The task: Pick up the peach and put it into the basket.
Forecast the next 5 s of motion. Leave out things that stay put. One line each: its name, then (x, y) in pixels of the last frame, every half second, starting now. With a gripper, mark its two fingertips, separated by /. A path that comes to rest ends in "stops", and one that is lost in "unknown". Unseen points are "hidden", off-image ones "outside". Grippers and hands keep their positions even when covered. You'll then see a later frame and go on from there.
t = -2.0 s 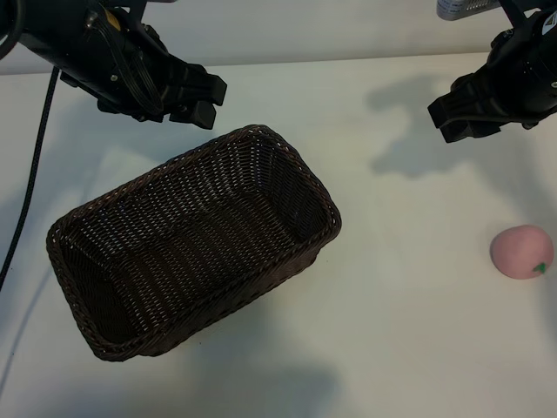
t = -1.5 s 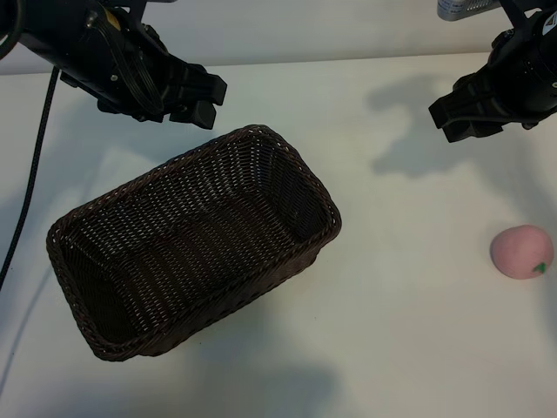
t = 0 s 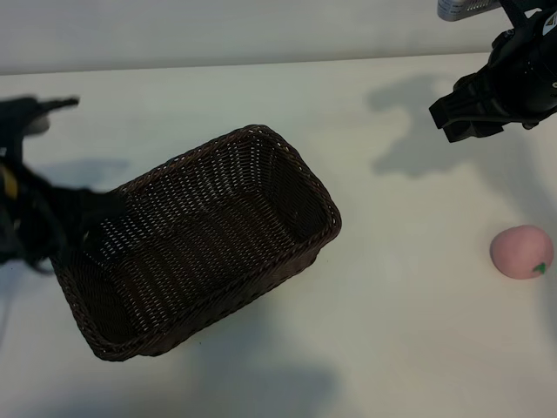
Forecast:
dark brown wicker basket: (193, 241) (193, 241) (193, 243) (194, 243) (206, 238) (216, 222) (227, 178) (258, 139) (297, 164) (303, 172) (305, 177)
robot's left gripper: (40, 250)/(94, 239) (28, 303)/(80, 286) (52, 304)/(98, 285) (73, 305)/(115, 287) (89, 293)/(107, 285) (111, 258)/(122, 252) (102, 197)/(112, 192) (167, 140)/(177, 137) (205, 180)/(214, 178) (208, 178)/(226, 172) (171, 163)/(214, 153)

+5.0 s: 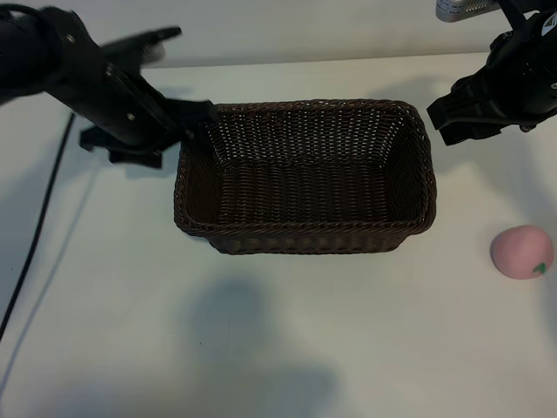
robot's left gripper: (166, 157)/(210, 148) (112, 111)/(161, 106) outside outside outside outside outside outside outside outside outside
robot's right gripper: (449, 138)/(483, 127) (449, 139)/(483, 128) (449, 139)/(483, 128) (449, 139)/(483, 129) (449, 137)/(483, 126) (449, 137)/(482, 126) (449, 138)/(483, 126) (450, 124)/(485, 115) (527, 158)/outside (509, 233)/(554, 231) (515, 231)/outside

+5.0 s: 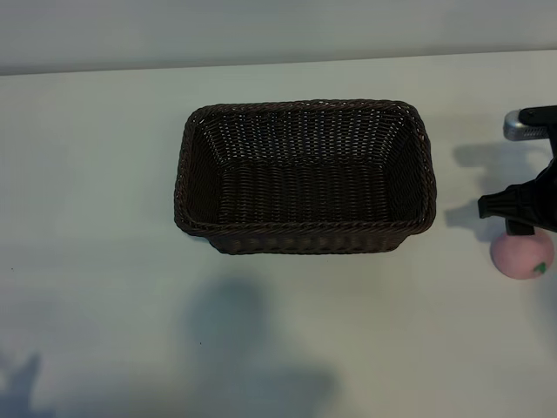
pink peach: (522, 252) (521, 252) (528, 236) (553, 134) (472, 135) (404, 155) (355, 176) (350, 197) stops
robot's right gripper: (515, 232)/outside (511, 248)/(550, 246) (537, 246)/(540, 246) outside (468, 119)/(472, 119) (379, 131)/(383, 130) (352, 176)/(358, 174) (330, 168)/(371, 155) (506, 82)/(551, 80) outside outside

